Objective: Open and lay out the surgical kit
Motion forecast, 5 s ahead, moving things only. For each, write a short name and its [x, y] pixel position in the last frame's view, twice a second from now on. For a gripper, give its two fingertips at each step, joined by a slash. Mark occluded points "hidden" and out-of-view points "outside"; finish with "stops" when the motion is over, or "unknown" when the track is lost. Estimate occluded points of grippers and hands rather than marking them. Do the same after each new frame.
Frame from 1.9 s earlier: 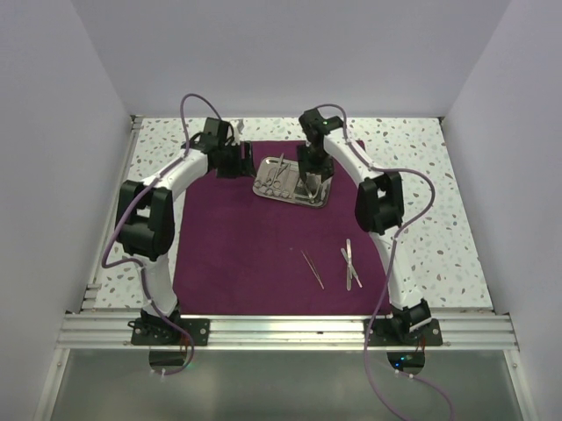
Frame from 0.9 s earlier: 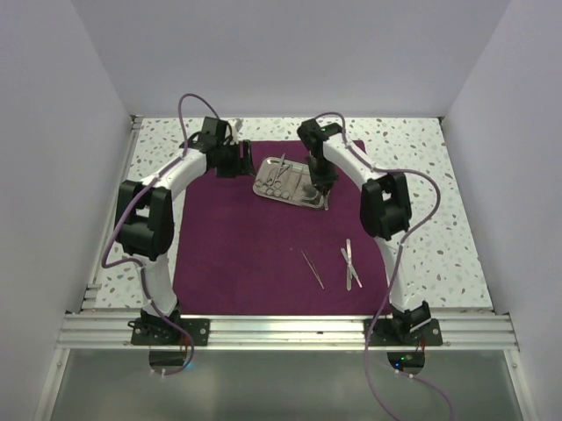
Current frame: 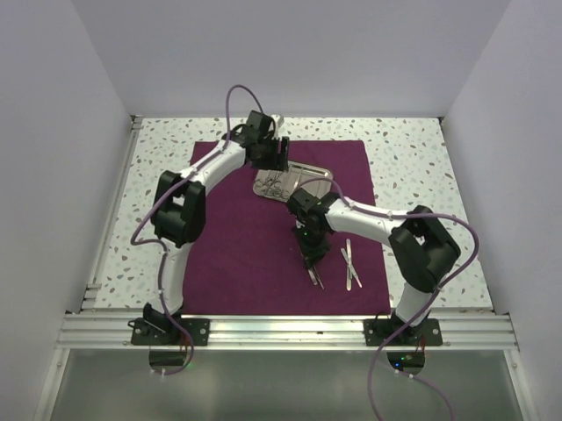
steel tweezers: [297, 182] [297, 182] [295, 185] [294, 186] [293, 189] [289, 198] [290, 235] [303, 261] [312, 260] [316, 259] [316, 259]
robot's left gripper: [269, 168]/[288, 170] [276, 173]/[294, 176] [293, 176]/[310, 180] [294, 175]/[309, 179] [302, 177]/[302, 177] [294, 183]/[294, 183] [283, 196]/[283, 196] [303, 247]/[303, 247] [305, 243]/[317, 243] [276, 165]/[288, 165] [275, 165]/[285, 167]
robot's right gripper: [308, 266]/[308, 266] [299, 267]/[318, 261] [320, 223]/[342, 221] [330, 225]/[351, 223] [335, 225]/[350, 224] [343, 226]/[351, 226] [355, 230]/[360, 230] [364, 240]/[370, 240] [357, 242]/[384, 244] [358, 229]/[387, 233] [363, 229]/[394, 232]

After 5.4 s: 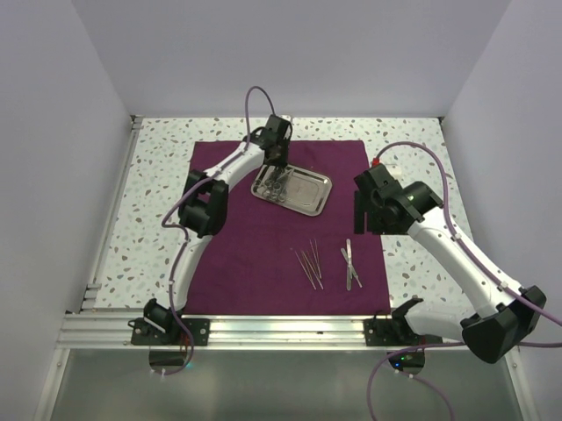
steel scissors: [277, 176] [275, 177] [251, 208] [246, 244] [250, 260] stops
ring-handled steel forceps: [271, 180] [271, 180] [271, 180] [271, 180] [271, 180] [271, 180] [271, 180] [271, 180] [272, 180] [272, 180] [266, 194]
robot's left gripper: [277, 164]/[283, 165] [279, 164]/[279, 164] [257, 158]/[257, 158] [247, 243]/[248, 243] [265, 197]/[280, 199] [272, 160]/[285, 164] [277, 169]/[289, 173] [276, 164]/[288, 168] [281, 166]/[283, 166] [281, 165]/[281, 165] [274, 150]/[274, 150]
robot's right gripper: [364, 229]/[394, 229] [364, 227]/[395, 227] [358, 233]/[388, 233] [359, 239]/[388, 240] [363, 238]/[392, 239] [368, 236]/[398, 238] [365, 234]/[395, 235] [366, 233]/[396, 233] [365, 233]/[395, 232] [365, 232]/[395, 233] [361, 232]/[391, 234]

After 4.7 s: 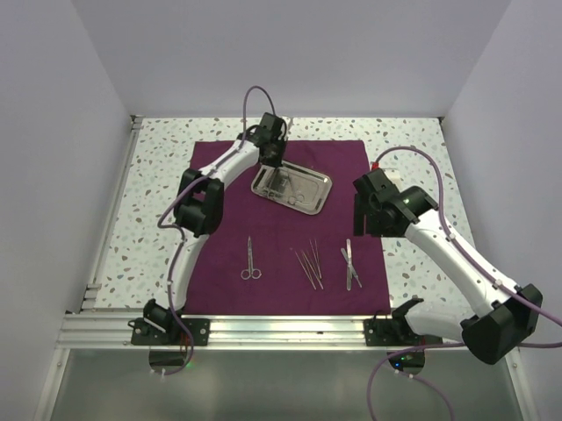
ring-handled steel forceps: [272, 181] [261, 209] [248, 242] [244, 257] stops
ring-handled steel forceps: [293, 189] [293, 189] [293, 189] [293, 189] [293, 189] [293, 189] [291, 188] [288, 187] [287, 187] [286, 186] [275, 188]
robot's left gripper: [278, 166]/[278, 166] [266, 139]/[266, 139] [249, 232]/[249, 232] [260, 208]/[271, 208] [287, 179]/[297, 180] [289, 179]/[294, 180] [292, 175]/[293, 175] [282, 168]/[293, 170] [289, 169]/[290, 169] [291, 169]/[291, 169] [292, 153]/[292, 153]
robot's right gripper: [363, 231]/[393, 232] [359, 235]/[388, 237] [357, 241]/[385, 242] [357, 241]/[385, 242] [365, 241]/[394, 242] [367, 241]/[397, 241] [367, 241]/[397, 241] [366, 240]/[396, 240] [365, 240]/[395, 239] [365, 239]/[395, 238] [362, 237]/[392, 236]

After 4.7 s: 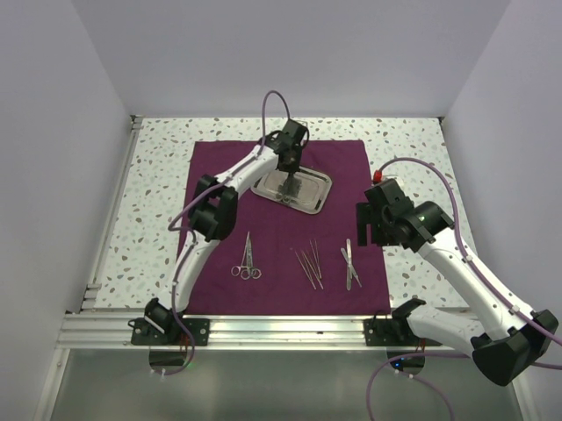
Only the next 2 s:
ring-handled steel forceps: [286, 187] [268, 188] [248, 232] [240, 263] [240, 266]
robot's left gripper: [292, 171]/[292, 171] [285, 145]/[285, 145] [248, 220]/[248, 220] [235, 224]/[261, 225] [183, 198]/[212, 197]
robot's right gripper: [364, 238]/[394, 237] [362, 237]/[391, 236] [357, 236]/[386, 235] [356, 231]/[389, 231] [371, 202]/[406, 204]

